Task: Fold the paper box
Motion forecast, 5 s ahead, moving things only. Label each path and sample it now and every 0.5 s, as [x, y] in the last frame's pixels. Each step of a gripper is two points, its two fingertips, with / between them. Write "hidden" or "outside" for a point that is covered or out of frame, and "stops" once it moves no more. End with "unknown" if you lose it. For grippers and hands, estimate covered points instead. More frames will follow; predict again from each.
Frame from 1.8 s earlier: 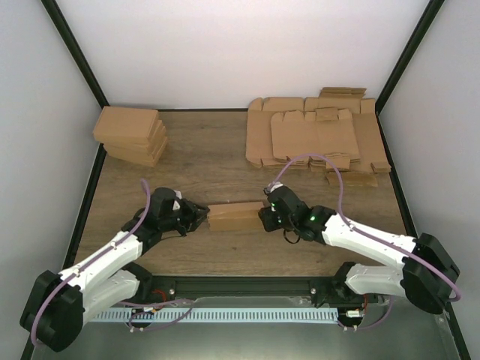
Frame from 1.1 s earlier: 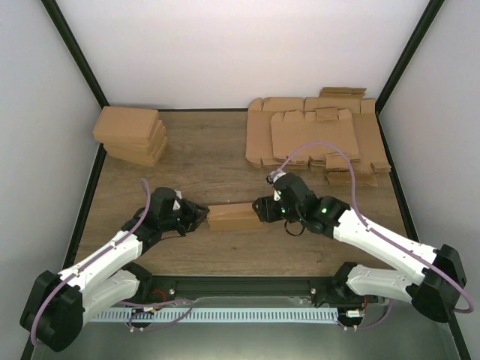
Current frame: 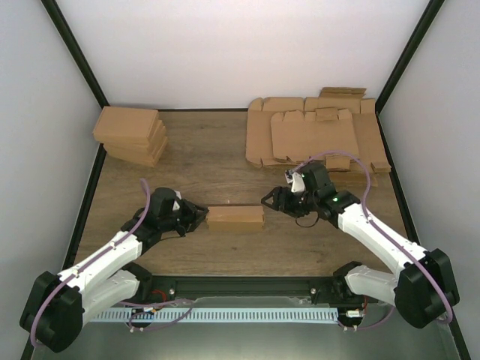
robot's left gripper: [205, 215]/[208, 210] [205, 215]/[208, 210] [205, 215]/[208, 210] [205, 215]/[208, 211] [206, 212]/[207, 210] [199, 217]/[206, 208] [204, 217]/[214, 210] [204, 223]/[210, 217] [207, 221]/[210, 217] [195, 214]/[205, 206] [209, 198]/[210, 197]
robot's right gripper: [262, 201]/[275, 205] [268, 220]/[274, 223] [263, 207]/[273, 210] [264, 218]/[266, 218] [263, 217]/[265, 218] [263, 217]/[266, 218] [263, 217]/[266, 218] [263, 217]/[266, 218] [263, 217]/[266, 218] [267, 214]/[274, 216] [261, 202]/[261, 202]

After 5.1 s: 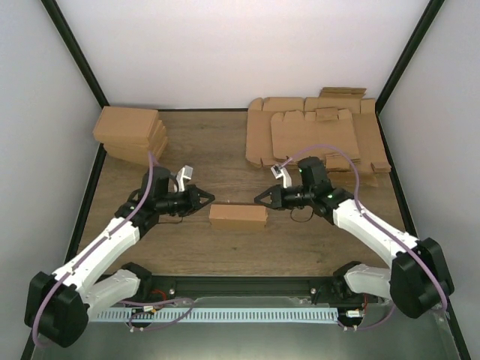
small brown cardboard box: [239, 217] [239, 217] [239, 217] [239, 217] [239, 217] [239, 217] [239, 217] [239, 217] [239, 217] [238, 213] [233, 205]
robot's left gripper: [214, 198]/[214, 198] [217, 211]/[217, 210] [216, 204]/[217, 204] [207, 203]/[213, 201] [194, 202]/[214, 200] [191, 203]/[213, 200] [202, 197]/[225, 206] [227, 204]/[234, 233] [224, 200]/[231, 227] [226, 205]/[228, 221] [218, 200]/[220, 214]
robot's right gripper: [255, 200]/[255, 200] [252, 214]/[252, 214] [254, 208]/[254, 208] [257, 201]/[259, 201] [256, 198]/[267, 198] [253, 197]/[272, 197] [255, 197]/[275, 197] [257, 196]/[277, 195] [258, 196]/[277, 194] [258, 196]/[278, 194] [260, 189]/[282, 190]

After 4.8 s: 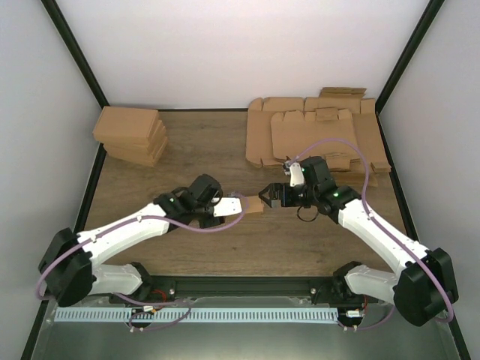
small brown cardboard box: [235, 207] [229, 200] [228, 198] [228, 196] [228, 197] [228, 195] [226, 189] [215, 190] [197, 197] stops
robot's left gripper: [221, 201]/[224, 216] [214, 195]/[217, 209] [212, 192]/[215, 206] [213, 192]/[216, 205] [215, 193]/[217, 207] [214, 190]/[220, 213] [205, 183]/[224, 212] [169, 165]/[201, 175] [164, 176]/[193, 175] [198, 201]/[224, 200] [212, 216]/[239, 208]
robot's right gripper: [259, 194]/[281, 194] [259, 187]/[280, 191] [263, 186]/[280, 197] [259, 190]/[271, 207] [251, 183]/[259, 205] [247, 187]/[252, 200] [246, 183]/[252, 194] [234, 183]/[242, 190] [215, 189]/[231, 198] [252, 191]/[269, 200] [271, 178]/[292, 183]

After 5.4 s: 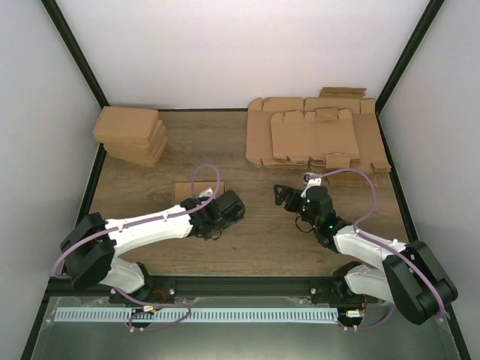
small brown cardboard box: [199, 198] [194, 197] [189, 195] [144, 190] [131, 184] [125, 175] [125, 169] [125, 167] [127, 164] stops
robot's left gripper: [212, 226]/[236, 211] [220, 218]/[238, 206] [205, 209]/[218, 195] [158, 209]/[170, 197] [141, 201]/[156, 185] [136, 188]/[150, 177] [135, 181]/[146, 171] [135, 178]/[145, 167] [140, 176]/[149, 165] [143, 179]/[155, 165] [139, 183]/[157, 167]

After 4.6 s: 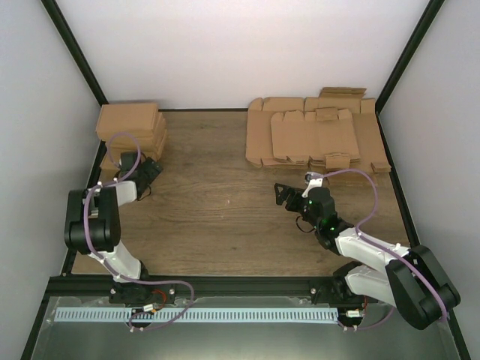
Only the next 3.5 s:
robot's left gripper: [141, 180]/[156, 163] [140, 179]/[161, 167] [137, 176]/[164, 172] [129, 179]/[156, 173] [132, 170]/[159, 166] stops
robot's right gripper: [276, 184]/[297, 189] [275, 184]/[297, 187] [286, 171]/[311, 170] [314, 166]/[341, 164] [314, 170]/[340, 166] [309, 170]/[335, 166] stops

